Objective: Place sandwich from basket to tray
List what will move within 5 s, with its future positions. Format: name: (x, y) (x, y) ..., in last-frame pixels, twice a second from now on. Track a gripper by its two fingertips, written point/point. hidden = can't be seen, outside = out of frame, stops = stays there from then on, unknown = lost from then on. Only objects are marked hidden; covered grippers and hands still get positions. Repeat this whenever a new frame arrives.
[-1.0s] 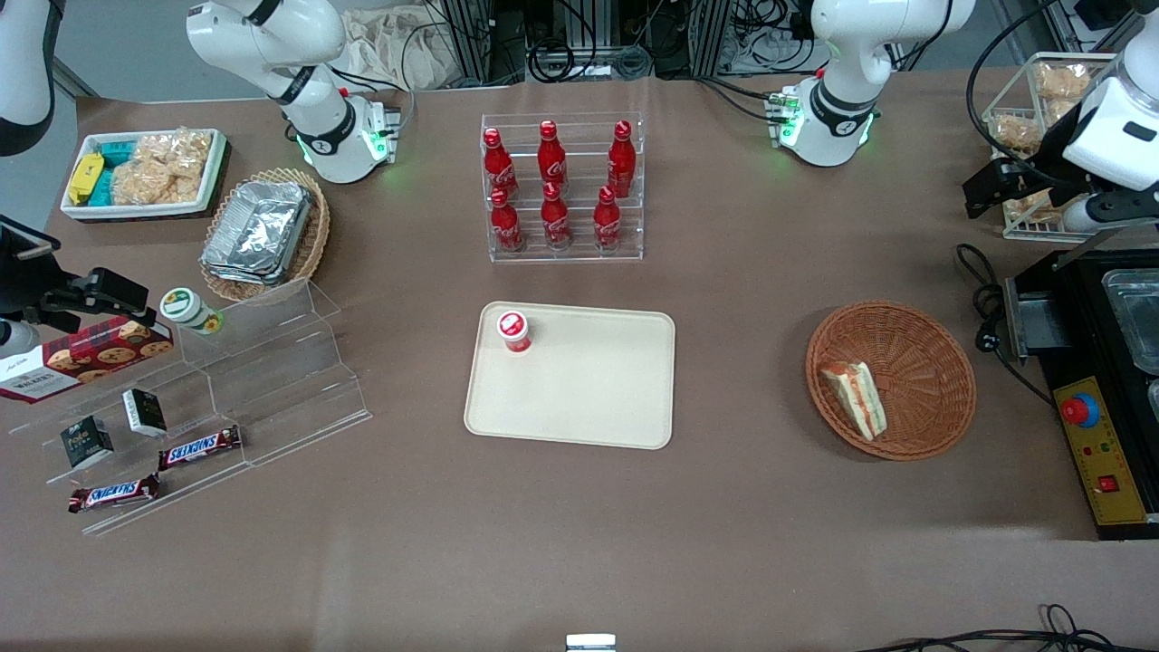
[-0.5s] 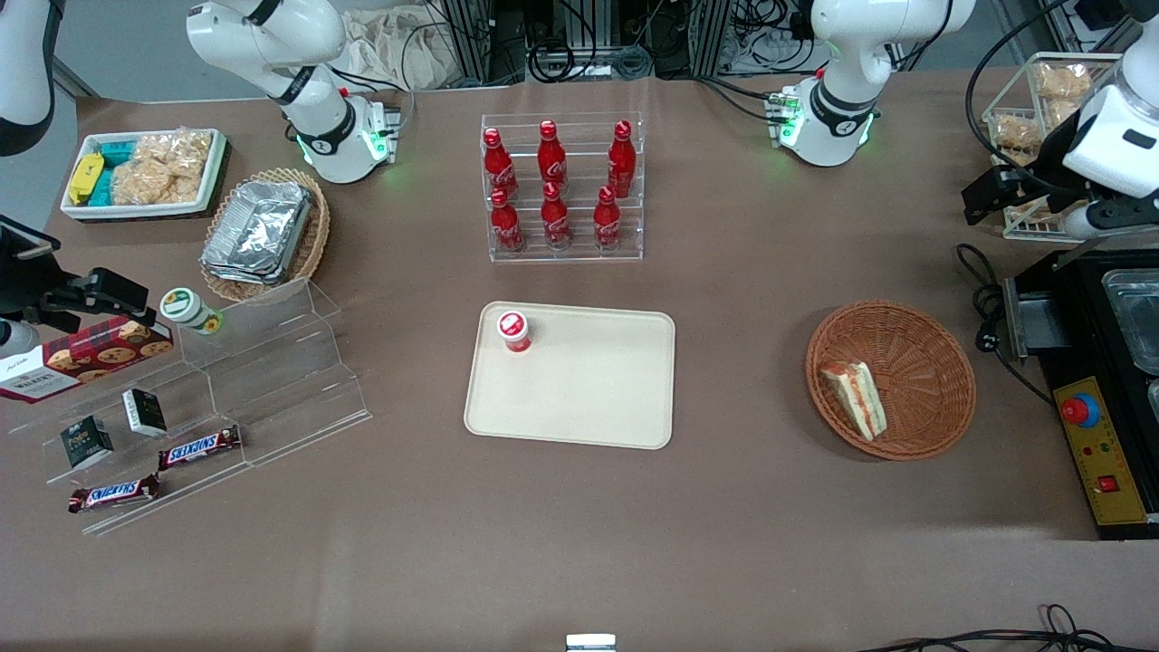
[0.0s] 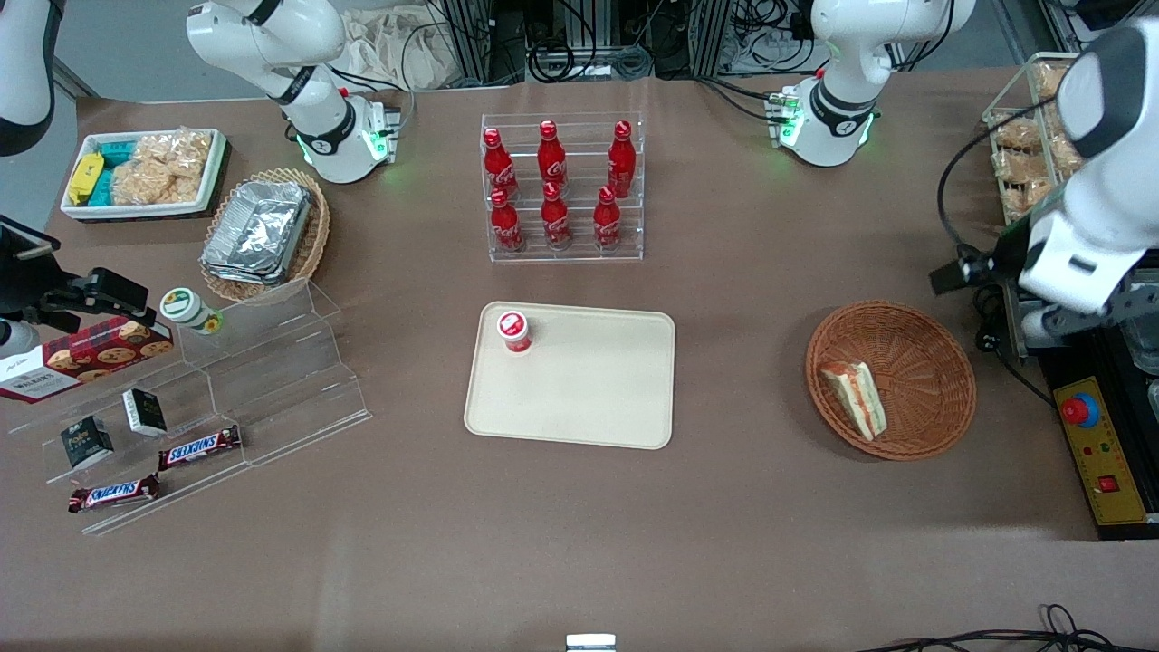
wrapped triangular sandwich: (855, 397) (855, 397) (855, 397) (857, 398) (872, 390) (876, 343) (760, 310) hidden hidden hidden (634, 377)
gripper: (941, 300)/(1005, 283) (863, 392)/(914, 372) (837, 403)/(885, 384) (839, 401)/(873, 387) (883, 393)/(894, 388) (899, 327)/(910, 323) (767, 262)/(778, 257) (659, 323)/(668, 319) (630, 363)/(637, 360) (625, 372)/(642, 364) (632, 379)/(677, 348)

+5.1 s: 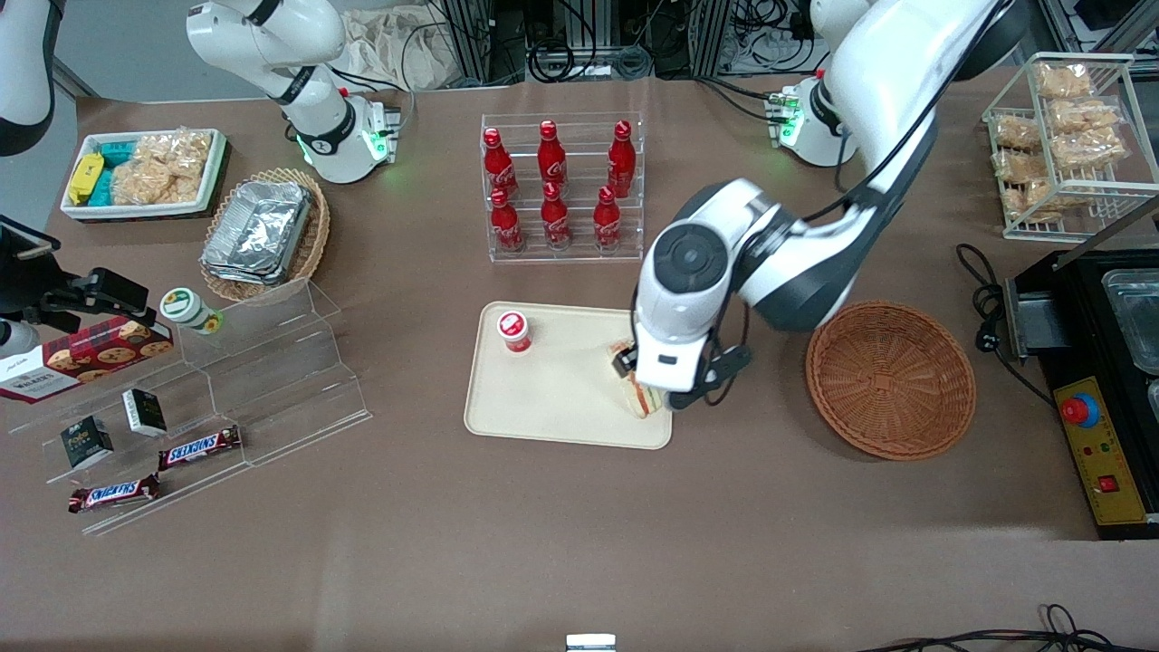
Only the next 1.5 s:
gripper: (641, 377)/(687, 344) (749, 367)/(800, 328) (854, 357)/(917, 330) (962, 304)/(1033, 290)

